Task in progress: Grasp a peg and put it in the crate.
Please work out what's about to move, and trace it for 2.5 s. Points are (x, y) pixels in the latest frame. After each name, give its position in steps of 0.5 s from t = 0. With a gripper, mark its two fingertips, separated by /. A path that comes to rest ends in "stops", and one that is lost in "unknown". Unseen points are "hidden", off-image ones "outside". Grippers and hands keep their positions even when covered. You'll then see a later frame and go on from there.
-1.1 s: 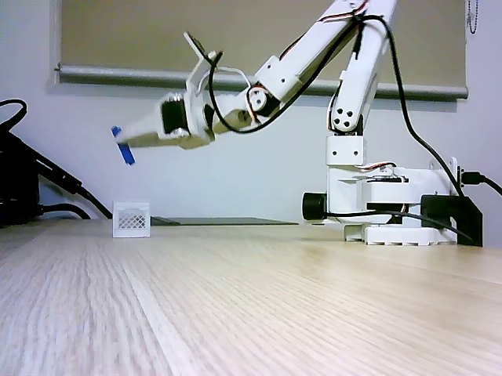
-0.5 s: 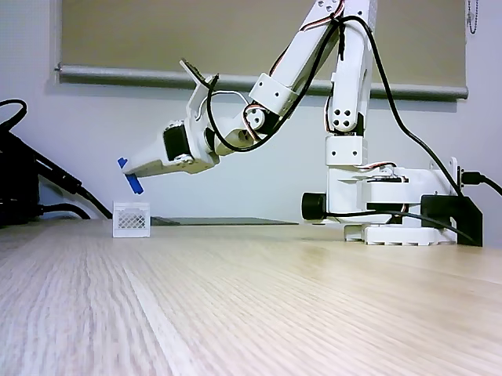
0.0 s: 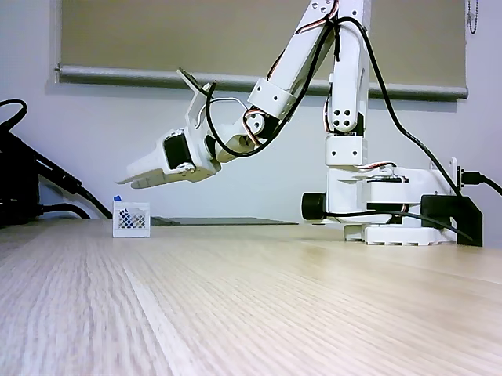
gripper: (131, 186)/(120, 183) (123, 177)/(122, 177) (111, 144)/(111, 144) (158, 133)/(158, 133) (195, 165)/(195, 165) (216, 193)/(216, 193)

